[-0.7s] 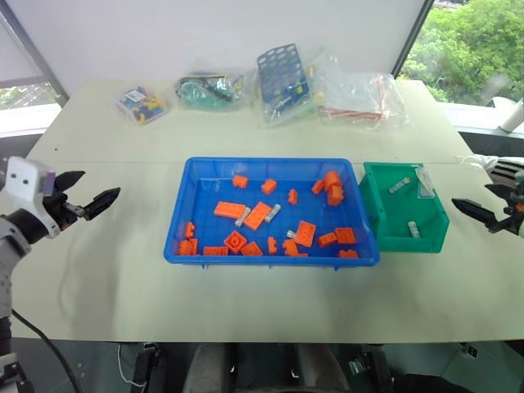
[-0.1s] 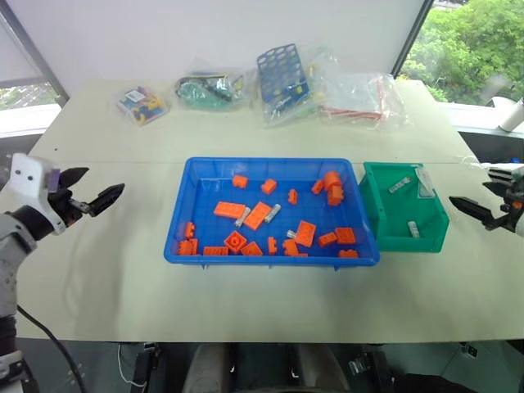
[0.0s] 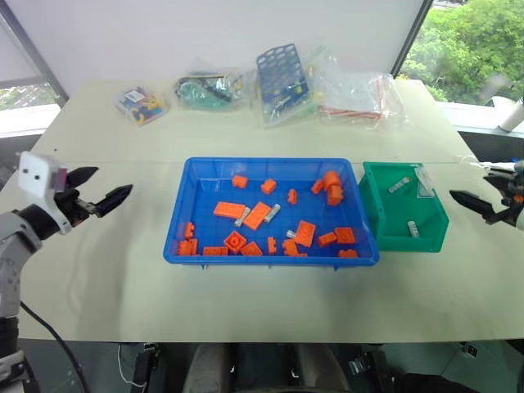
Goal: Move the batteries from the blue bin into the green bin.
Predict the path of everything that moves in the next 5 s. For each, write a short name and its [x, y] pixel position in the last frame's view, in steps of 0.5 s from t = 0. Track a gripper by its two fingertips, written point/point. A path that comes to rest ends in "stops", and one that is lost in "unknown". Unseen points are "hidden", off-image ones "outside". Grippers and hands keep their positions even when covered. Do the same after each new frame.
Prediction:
white battery: [272, 213] [272, 213] [271, 213] [269, 213] [267, 214] [265, 214] hidden hidden hidden hidden [288, 219]
long orange brick: [229, 210] [229, 210] [229, 210] [226, 210] [222, 211] [218, 211] [217, 211] [220, 211] [220, 210] [224, 210] [228, 209]
long orange brick: [257, 215] [257, 216] [256, 216] [254, 217] [252, 218] [250, 219] [250, 221] [254, 220] [257, 221] [262, 222] [266, 222]
left gripper: [99, 168]/[133, 185] [125, 179]/[151, 205] [152, 191]/[170, 225] [164, 196]/[180, 233] [168, 191]/[183, 228] [171, 187]/[186, 223] [183, 189]/[196, 226] [184, 186]/[196, 224] [185, 183]/[197, 222] [196, 187]/[207, 225] [215, 187]/[225, 226]
right gripper: [449, 191]/[482, 178] [350, 202]/[374, 184] [252, 213]/[267, 190] [217, 216]/[226, 195] [221, 215]/[229, 198] [224, 213]/[232, 201] [228, 222]/[234, 210] [229, 228]/[238, 212] [230, 231]/[240, 214] [281, 193]/[289, 183] [366, 163]/[372, 160]

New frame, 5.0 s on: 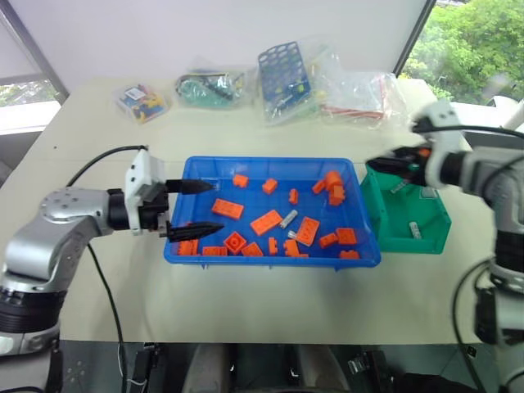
white battery: hidden hidden [386, 221] hidden hidden hidden [394, 212] hidden hidden hidden [397, 213]
white battery: [288, 219] [285, 218] [283, 218] [286, 218] [287, 213] [339, 223] [391, 233] [392, 233] hidden hidden [394, 235]
white battery: [297, 237] [294, 237] [293, 237] [299, 239] [298, 237] [298, 236] [297, 236] [298, 235] [295, 235] [306, 220] [367, 173]
long orange brick: [307, 231] [304, 230] [302, 230] [306, 228] [309, 227] [310, 225] [311, 223] [314, 224] hidden hidden [323, 228]
left gripper: [215, 187]/[225, 226] [219, 183]/[229, 222] [223, 181]/[232, 219] [223, 181]/[232, 220] [221, 174]/[231, 214] [226, 175]/[235, 214] [230, 175]/[238, 214] [230, 177]/[238, 217] [226, 174]/[235, 214] stops
right gripper: [366, 163]/[372, 160] [332, 180]/[348, 166] [299, 200]/[321, 179] [275, 228]/[290, 212] [278, 220]/[294, 207] [312, 199]/[332, 179] [346, 179]/[369, 151] [302, 246]/[306, 212] [299, 243]/[303, 222] [309, 225]/[312, 216] [369, 176]/[378, 165]

